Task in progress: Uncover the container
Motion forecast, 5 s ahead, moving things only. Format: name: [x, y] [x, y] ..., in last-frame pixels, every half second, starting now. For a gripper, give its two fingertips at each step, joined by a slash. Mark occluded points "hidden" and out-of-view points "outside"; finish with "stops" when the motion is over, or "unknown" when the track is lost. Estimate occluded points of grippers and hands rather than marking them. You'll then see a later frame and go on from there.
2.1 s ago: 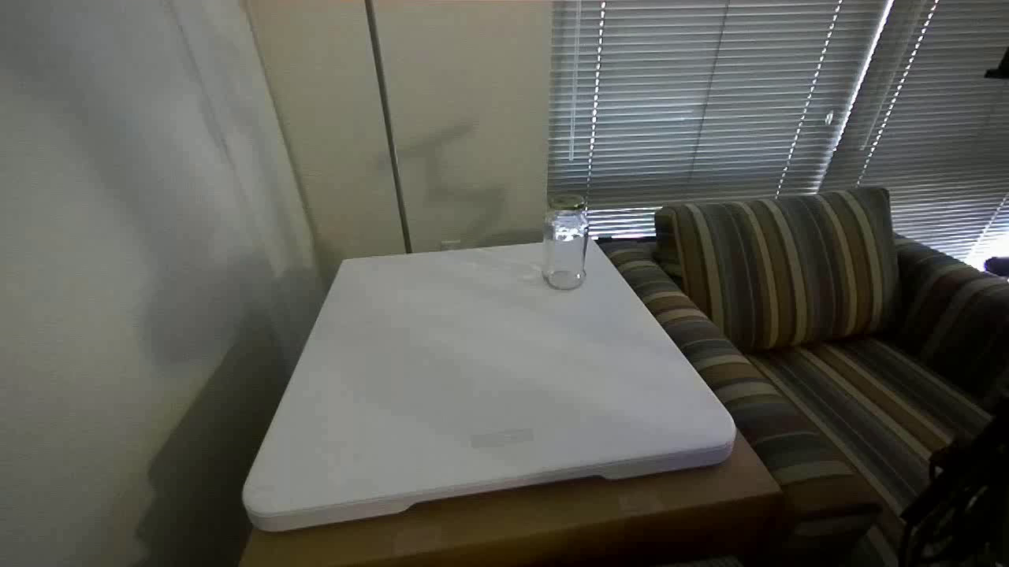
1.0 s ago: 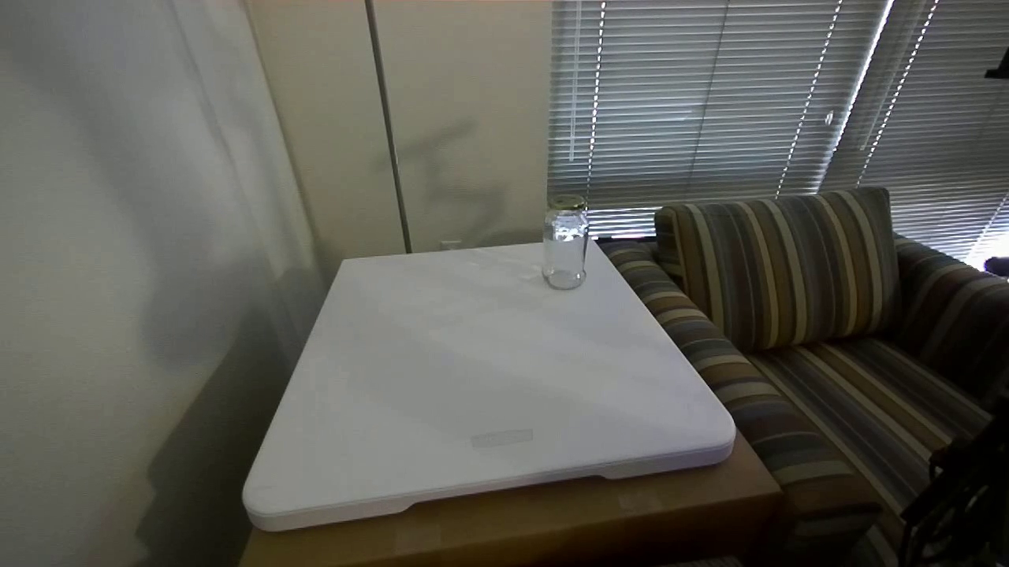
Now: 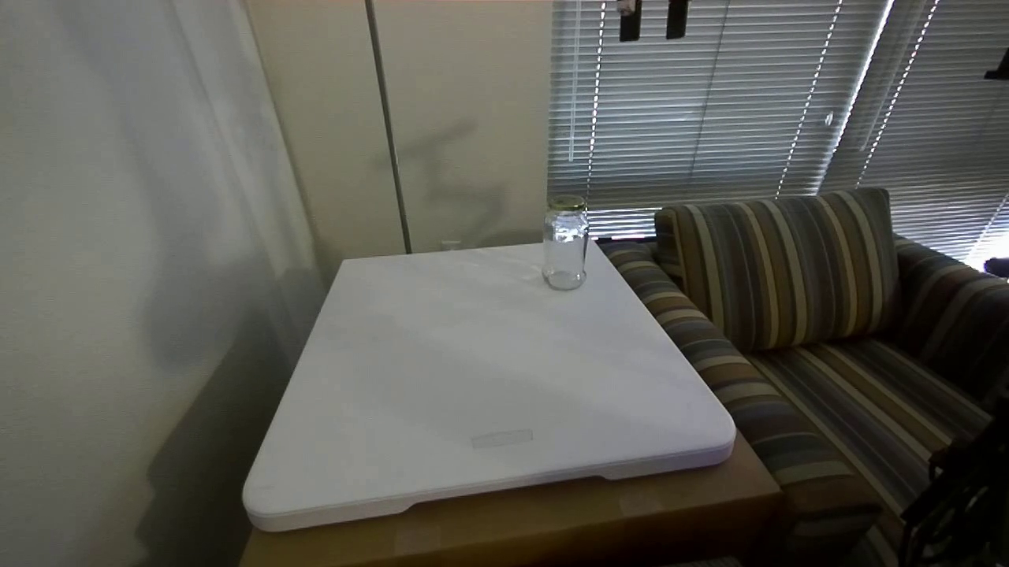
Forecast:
gripper: [672, 36]/[632, 39] [637, 75]/[595, 78] [625, 74]/[583, 77] [607, 85]/[566, 89] [597, 97]/[562, 103] [594, 116]/[561, 123] [594, 146]/[562, 155] [594, 169]/[563, 179] [595, 179]/[564, 188] [590, 181]/[559, 191] [586, 188]/[555, 198]

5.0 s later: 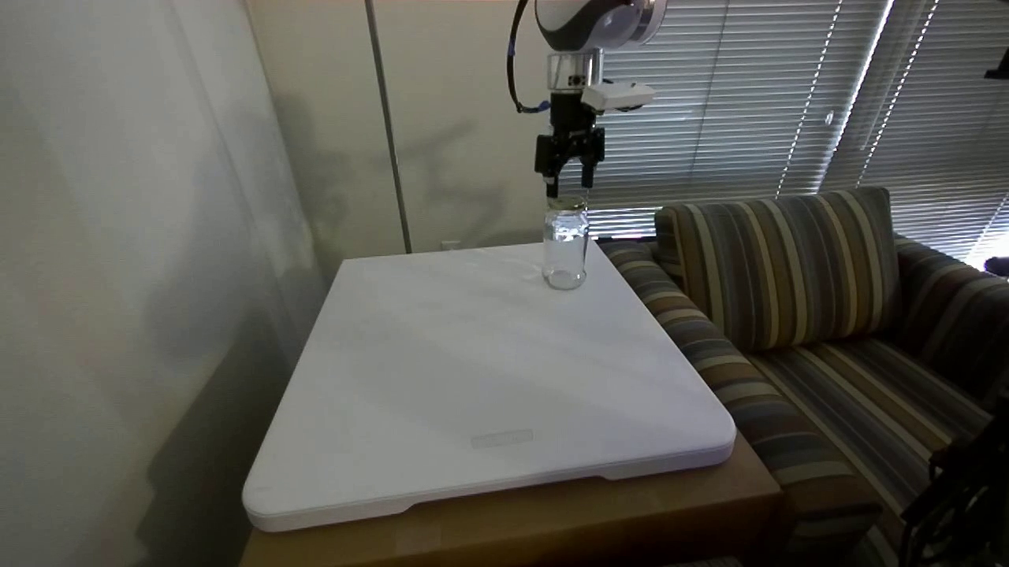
gold jar lid: [568, 203] [568, 203] [568, 203] [568, 203] [568, 203] [565, 200] [561, 192] [553, 189] [538, 194] [523, 198] [511, 224]
gripper: [586, 188]/[555, 198] [583, 193]/[552, 203] [583, 198]/[552, 208] [582, 200]/[551, 210] [578, 204]/[554, 212] [577, 204]/[553, 212] [573, 198]/[549, 206] [564, 186]/[540, 194] [547, 187]/[524, 197] [530, 197]/[508, 209] [520, 217]/[500, 229]

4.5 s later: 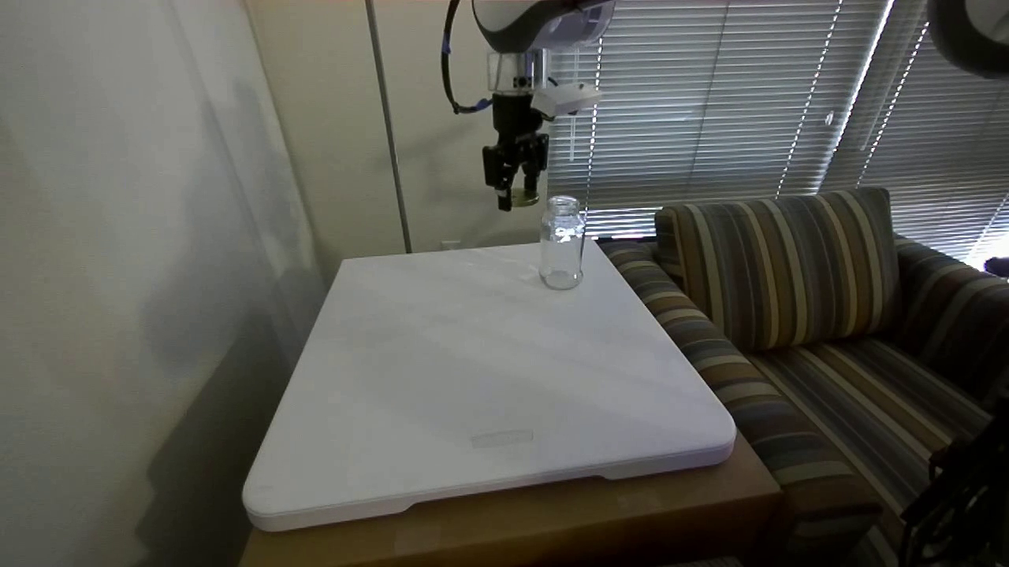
gold jar lid: [522, 198] [511, 226] [499, 254] [492, 279] [488, 292] [489, 300] [494, 308] [498, 315] stops
gripper: [529, 199]/[507, 210] [520, 218]/[500, 230] [509, 249]/[488, 263] [499, 279]/[479, 294] [495, 291]/[471, 305] [500, 298]/[477, 313] [507, 309]/[483, 324] [509, 312]/[485, 327] [512, 310]/[483, 329] [515, 310]/[483, 331] [506, 287]/[474, 306]

